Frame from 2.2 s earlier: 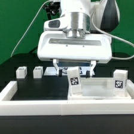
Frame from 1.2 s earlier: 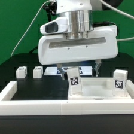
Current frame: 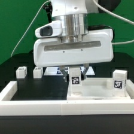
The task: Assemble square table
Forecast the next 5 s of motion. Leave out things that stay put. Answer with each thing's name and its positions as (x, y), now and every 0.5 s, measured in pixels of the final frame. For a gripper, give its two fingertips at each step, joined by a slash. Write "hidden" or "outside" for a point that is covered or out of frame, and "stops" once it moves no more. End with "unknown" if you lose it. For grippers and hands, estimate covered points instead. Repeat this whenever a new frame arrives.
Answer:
white tagged table leg: (75, 81) (79, 81) (82, 82) (83, 82) (83, 82) (83, 82) (83, 82) (83, 82) (83, 82) stops
white tagged table leg: (120, 84) (121, 82) (122, 80) stops
gripper: (70, 81)/(80, 80) (77, 81)/(86, 82) (80, 82)/(87, 83) (77, 81)/(95, 84) (72, 83)/(97, 81) (72, 83)/(96, 80) (71, 83)/(92, 80) (76, 83)/(87, 81) (77, 82)/(88, 82) (80, 82)/(87, 84) (76, 82)/(90, 84)

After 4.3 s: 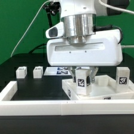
gripper: (79, 82)/(88, 83) (80, 82)/(86, 84) (73, 82)/(94, 83) (72, 83)/(97, 82) (72, 83)/(94, 80) (78, 82)/(88, 81) (77, 82)/(88, 82) (81, 82)/(90, 83) (83, 82)/(90, 84) (75, 82)/(96, 85) (73, 83)/(98, 82)

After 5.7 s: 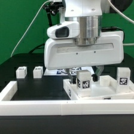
gripper: (76, 83)/(92, 81) (79, 83)/(90, 82) (81, 82)/(91, 84) (83, 82)/(89, 85) (77, 81)/(95, 85) (74, 83)/(98, 83) (73, 84)/(97, 82) (78, 84)/(90, 82) (79, 83)/(90, 83) (80, 83)/(90, 84) (82, 82)/(89, 85)

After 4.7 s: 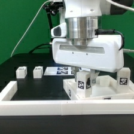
white tagged table leg: (123, 80) (123, 80) (123, 80) (123, 80) (123, 80) (124, 81) (125, 83) (126, 84) stops
white square tabletop: (99, 89) (99, 89) (99, 89) (99, 89) (99, 89) (100, 89) (102, 91) (103, 91) stops
gripper: (81, 82)/(90, 84) (80, 82)/(90, 85) (73, 83)/(97, 84) (73, 84)/(97, 82) (74, 84)/(92, 82) (78, 84)/(89, 83) (77, 83)/(88, 84) (74, 83)/(92, 85) (72, 78)/(97, 79) (72, 78)/(96, 78) (69, 81)/(92, 80)

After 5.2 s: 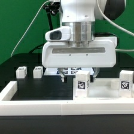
white tagged table leg: (82, 84) (82, 84) (82, 84) (82, 84) (82, 84) (83, 84) (87, 82) (91, 81) (97, 79) (95, 78) (96, 77)
white tagged table leg: (126, 84) (126, 84) (126, 84) (125, 84) (125, 84) (124, 82) (119, 78) (115, 74) (107, 70) (96, 69) (84, 68)
white square tabletop: (103, 91) (103, 91) (103, 91) (102, 91) (102, 91) (100, 91) (95, 89) (90, 87) (84, 86) (79, 85) (76, 86)
gripper: (67, 82)/(90, 82) (62, 88)/(84, 89) (66, 89)/(81, 90) (72, 89)/(74, 89) (72, 89)/(74, 89) (72, 89)/(74, 89) (68, 89)/(70, 89) (66, 89)/(68, 89) (73, 91)/(73, 91) (71, 92)/(71, 91) (81, 94)/(80, 93)

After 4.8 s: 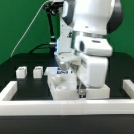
white tagged table leg: (97, 77) (96, 77) (102, 76) (98, 75) (95, 74) (92, 73) (92, 73) (93, 72) (91, 72) (87, 73) (96, 73)
white tagged table leg: (87, 68) (82, 68) (84, 67) (76, 67) (66, 67) (59, 67) (57, 68) (59, 68) (57, 68) (51, 73) (61, 72)
white square tabletop: (77, 86) (75, 87) (79, 87) (74, 88) (69, 88) (66, 88) (67, 89) (73, 89) (76, 89) (71, 91) (80, 91)
gripper: (80, 93)/(79, 92) (80, 94)/(79, 93) (91, 94)/(90, 93) (89, 94)/(87, 93) (93, 93)/(91, 93) (93, 93)/(91, 92) (91, 92)/(89, 92) (105, 90)/(103, 89) (101, 90)/(99, 90) (95, 91)/(94, 91) (117, 89)/(115, 89)

